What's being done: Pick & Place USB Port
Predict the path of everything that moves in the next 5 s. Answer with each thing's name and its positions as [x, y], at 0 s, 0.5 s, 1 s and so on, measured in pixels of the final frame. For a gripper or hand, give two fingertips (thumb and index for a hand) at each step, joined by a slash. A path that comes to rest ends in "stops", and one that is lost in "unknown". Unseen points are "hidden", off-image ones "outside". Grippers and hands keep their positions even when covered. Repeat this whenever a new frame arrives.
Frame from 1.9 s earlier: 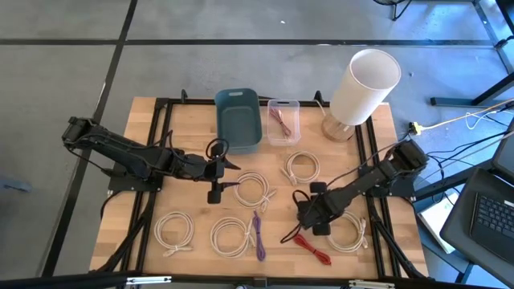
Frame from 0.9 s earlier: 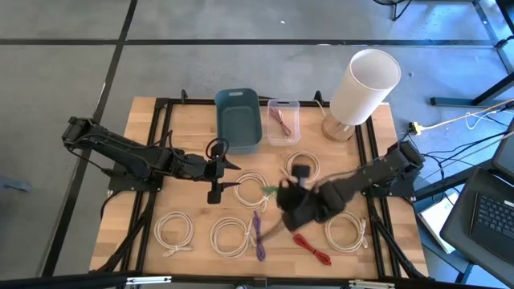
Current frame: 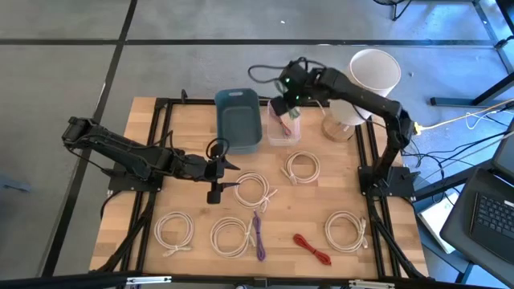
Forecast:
green cable bundle: [289, 107] [285, 114] [283, 118] stops
robot's right gripper: [286, 100]/[287, 100] [284, 107]/[284, 107] [283, 118]/[283, 118] [281, 121]/[282, 121] [281, 123]/[283, 122] [280, 122]/[285, 119] [283, 111]/[287, 106] [273, 148]/[276, 142] [287, 207]/[288, 202] [313, 243]/[315, 238] [303, 253]/[306, 248]

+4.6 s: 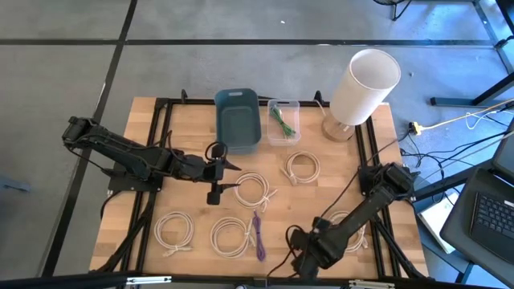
robot's right gripper: [309, 250]/[311, 245] [304, 252]/[306, 247] [311, 255]/[314, 249] [311, 257]/[314, 251] [314, 251]/[317, 245] [318, 254]/[321, 248] [313, 259]/[316, 254] [317, 252]/[317, 252] [318, 240]/[318, 240] [293, 192]/[293, 192] [278, 126]/[278, 126]

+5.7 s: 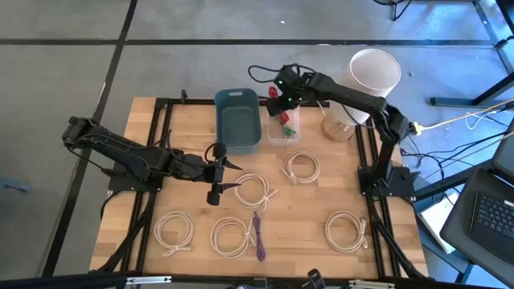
red cable bundle: [279, 105] [284, 113] [283, 121] stops
robot's left gripper: [243, 170]/[241, 184] [242, 171]/[240, 184] [242, 171]/[240, 184] [242, 171]/[240, 184] [242, 171]/[240, 184] [242, 171]/[240, 184] [242, 171]/[240, 184] [241, 171]/[240, 184] [242, 171]/[241, 184] [241, 171]/[240, 185] [234, 186]/[231, 199]
robot's right gripper: [281, 105]/[281, 105] [286, 114]/[286, 114] [285, 122]/[285, 122] [284, 122]/[284, 122] [281, 122]/[287, 118] [285, 118]/[291, 113] [298, 156]/[303, 150] [294, 208]/[300, 199] [277, 223]/[284, 216] [263, 234]/[268, 226] [255, 239]/[261, 234]

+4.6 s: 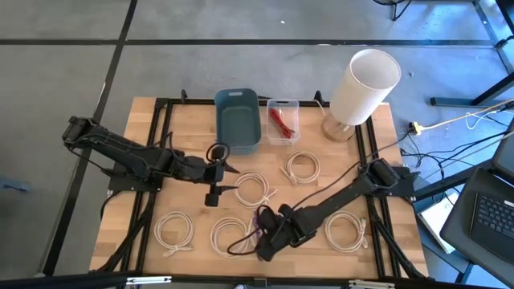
purple cable bundle: [259, 237] [258, 237] [254, 239] [260, 234] [272, 211] [273, 173] [285, 125] [292, 114] [287, 112] [283, 118] [282, 119]
robot's left gripper: [240, 175]/[238, 188] [234, 188]/[231, 201] [233, 190]/[230, 203] [232, 190]/[229, 203] [229, 190]/[227, 203] [231, 191]/[228, 205] [232, 190]/[230, 204] [236, 185]/[234, 199] stops
robot's right gripper: [262, 236]/[267, 228] [256, 236]/[261, 231] [248, 238]/[253, 235] [254, 233]/[254, 232] [270, 218]/[270, 218] [270, 172]/[270, 172] [287, 122]/[287, 122] [289, 104]/[289, 104] [286, 110]/[286, 110] [284, 110]/[284, 110] [281, 116]/[281, 116]

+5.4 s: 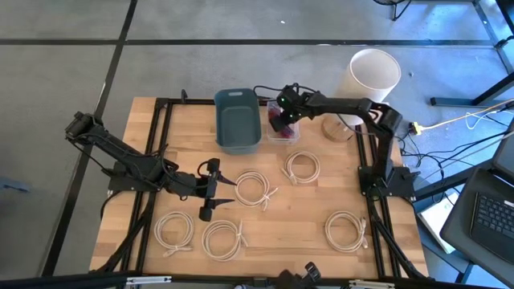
robot's left gripper: [237, 186]/[235, 200] [237, 186]/[235, 200] [237, 186]/[235, 200] [236, 186]/[234, 200] [236, 186]/[234, 200] [235, 187]/[233, 201] [201, 210]/[200, 221] [173, 218]/[173, 230] [174, 215]/[173, 227] [179, 212]/[178, 224] [182, 210]/[180, 222]
robot's right gripper: [283, 120]/[283, 120] [282, 121]/[282, 120] [277, 119]/[283, 115] [280, 116]/[286, 111] [287, 130]/[292, 122] [289, 192]/[293, 182] [295, 210]/[299, 199] [295, 197]/[300, 187] [302, 220]/[306, 210] [296, 176]/[296, 169] [331, 197]/[330, 194]

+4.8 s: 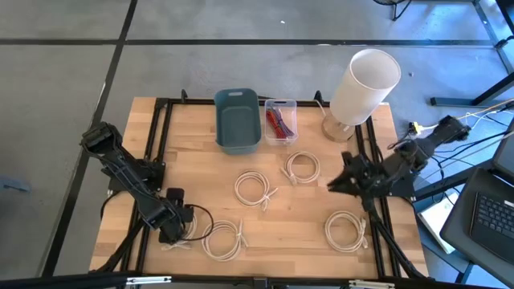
coiled white cable: [177, 229] [179, 226] [179, 224] [198, 220] [222, 198] [234, 145] [238, 111] [238, 107] [236, 108] [233, 112] [234, 117]
coiled white cable: [222, 240] [222, 240] [222, 240] [242, 236] [258, 233] stops
operator's hand: outside outside outside outside outside outside [184, 287]/[190, 281] [186, 280]/[191, 272] [190, 267]/[194, 257] [190, 270]/[194, 258] [198, 269]/[202, 258]
robot's left gripper: [181, 211]/[179, 223] [184, 206]/[182, 218] [184, 200]/[182, 212] [197, 203]/[197, 205] [228, 183]/[228, 184] [235, 121]/[236, 122] [235, 86]/[236, 87] [242, 83]/[242, 84] [237, 92]/[237, 94] [234, 96]/[234, 98] [237, 103]/[237, 104]

